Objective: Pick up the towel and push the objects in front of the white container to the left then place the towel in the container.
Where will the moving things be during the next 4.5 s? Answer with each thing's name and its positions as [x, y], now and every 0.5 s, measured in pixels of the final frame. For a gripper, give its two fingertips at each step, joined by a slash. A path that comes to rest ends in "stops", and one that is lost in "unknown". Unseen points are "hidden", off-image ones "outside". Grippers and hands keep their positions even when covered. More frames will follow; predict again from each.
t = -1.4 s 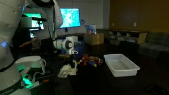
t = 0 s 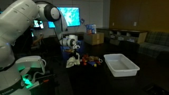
white towel: [73, 61] [75, 58] [80, 54] [92, 49] [104, 49] [113, 53] [119, 59] [122, 66] [124, 68] [124, 68]
gripper: [74, 60]/[74, 60] [75, 57]/[75, 57] [81, 53]/[81, 53] [92, 48]/[92, 48] [106, 47]/[105, 47] [114, 53]/[114, 53] [121, 58]/[120, 58] [126, 53]/[122, 52] [125, 43]/[119, 44] [118, 42]/[112, 42]

